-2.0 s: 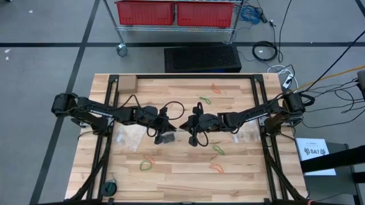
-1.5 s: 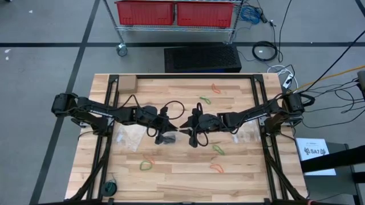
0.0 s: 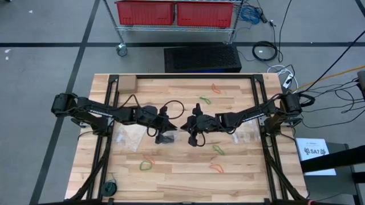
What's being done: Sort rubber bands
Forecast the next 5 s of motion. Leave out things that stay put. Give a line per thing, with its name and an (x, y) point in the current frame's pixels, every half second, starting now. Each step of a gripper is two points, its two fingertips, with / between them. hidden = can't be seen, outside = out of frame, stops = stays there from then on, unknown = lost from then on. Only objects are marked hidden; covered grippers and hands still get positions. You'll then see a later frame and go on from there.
clear zip bag with black rubber bands: (170, 136) (167, 142) (165, 145) (167, 144) (168, 143) (168, 143) (167, 141) (165, 137) (171, 124) (175, 126) (177, 127)
robot's left gripper: (176, 128)/(176, 129) (173, 142)/(173, 143) (166, 156)/(166, 156) (174, 136)/(172, 141) (158, 129)/(158, 133) (159, 131)/(159, 131) (165, 123)/(165, 123) (160, 121)/(160, 122) (155, 122)/(155, 122) (161, 137)/(161, 137) (163, 133)/(163, 133)
robot's right gripper: (181, 128)/(181, 128) (185, 133)/(186, 130) (176, 131)/(176, 128) (179, 133)/(179, 130) (187, 137)/(187, 135) (186, 143)/(186, 142) (179, 132)/(179, 131) (166, 131)/(166, 131) (178, 117)/(178, 117) (179, 112)/(179, 112) (188, 119)/(188, 119)

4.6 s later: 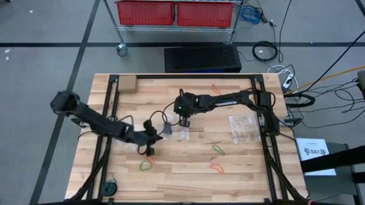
clear zip bag with black rubber bands: (175, 127) (177, 126) (179, 129) stops
robot's left gripper: (162, 138)/(162, 138) (163, 130)/(163, 130) (155, 119)/(155, 119) (155, 120)/(155, 120) (155, 120)/(155, 120) (161, 124)/(161, 125) (166, 126)/(166, 132) (167, 122)/(167, 128) (167, 125)/(167, 126) (168, 127)/(168, 127) (169, 127)/(169, 127)
robot's right gripper: (180, 112)/(180, 112) (189, 122)/(189, 122) (186, 127)/(186, 127) (184, 143)/(183, 139) (181, 139)/(181, 138) (179, 132)/(179, 132) (181, 125)/(181, 125) stops

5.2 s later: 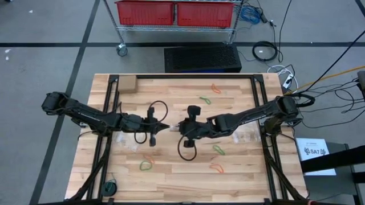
robot's right gripper: (179, 125)/(179, 124) (172, 129)/(173, 124) (171, 127)/(171, 123) (171, 126)/(172, 125) (175, 127)/(175, 126) (174, 127)/(174, 127) (174, 127)/(174, 127) (174, 127)/(174, 127) (178, 128)/(178, 128) (176, 129)/(176, 129) (174, 129)/(174, 129)

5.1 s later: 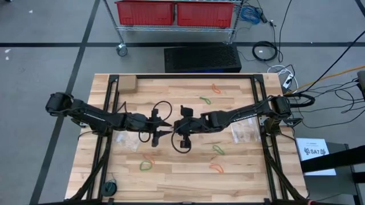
clear zip bag with black rubber bands: (181, 127) (181, 127) (181, 127) (181, 126) (181, 126) (181, 126) (181, 126) (181, 127) (180, 127) (176, 127) (173, 126)
robot's left gripper: (172, 125)/(172, 131) (172, 126)/(172, 127) (172, 126)/(172, 126) (172, 126)/(172, 126) (172, 125)/(172, 125) (172, 125)/(172, 125) (172, 125)/(172, 125) (172, 125)/(172, 125) (172, 126)/(172, 126) (171, 124)/(171, 124) (170, 123)/(170, 123)

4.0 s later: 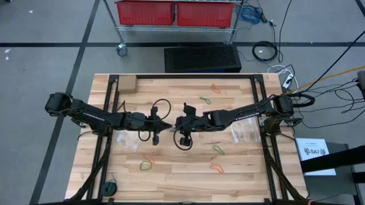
clear zip bag with black rubber bands: (180, 127) (176, 127) (173, 126) (170, 126) (170, 126) (171, 126) (171, 126) (172, 125) (171, 125) (172, 119) (175, 116)
robot's left gripper: (172, 126)/(172, 126) (171, 124)/(171, 124) (170, 123)/(170, 123) (169, 122)/(169, 122) (169, 122)/(169, 122) (168, 121)/(168, 121) (168, 121)/(168, 121) (168, 121)/(168, 121) (167, 121)/(167, 121) (166, 108)/(166, 108) (165, 99)/(167, 102)
robot's right gripper: (175, 127)/(175, 125) (177, 128)/(177, 128) (180, 130)/(180, 130) (183, 131)/(183, 130) (186, 132)/(186, 132) (189, 132)/(189, 132) (191, 132)/(191, 132) (193, 134)/(194, 132) (202, 135)/(203, 130) (207, 133)/(207, 130) (207, 126)/(207, 126)

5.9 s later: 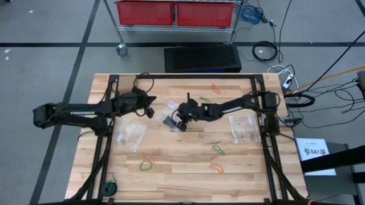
clear zip bag with black rubber bands: (175, 115) (174, 102) stops
empty clear zip bag: (245, 129) (245, 129) (245, 129) (245, 129) (244, 128) (222, 120) (215, 117) (198, 123) (189, 127) (189, 129) (189, 130)
robot's left gripper: (156, 97)/(156, 98) (153, 101)/(154, 101) (149, 100)/(150, 100) (150, 101)/(150, 101) (152, 102)/(152, 102) (152, 102)/(152, 103) (152, 103)/(152, 103) (152, 103)/(152, 103) (152, 103)/(152, 104) stops
robot's right gripper: (177, 115)/(177, 115) (174, 101)/(174, 101) (187, 101)/(187, 101) (226, 117)/(226, 117) (237, 126)/(237, 126) (212, 112)/(212, 112) (225, 112)/(225, 112) (208, 125)/(208, 125) (195, 120)/(195, 120) (198, 120)/(198, 120) (199, 132)/(199, 132)

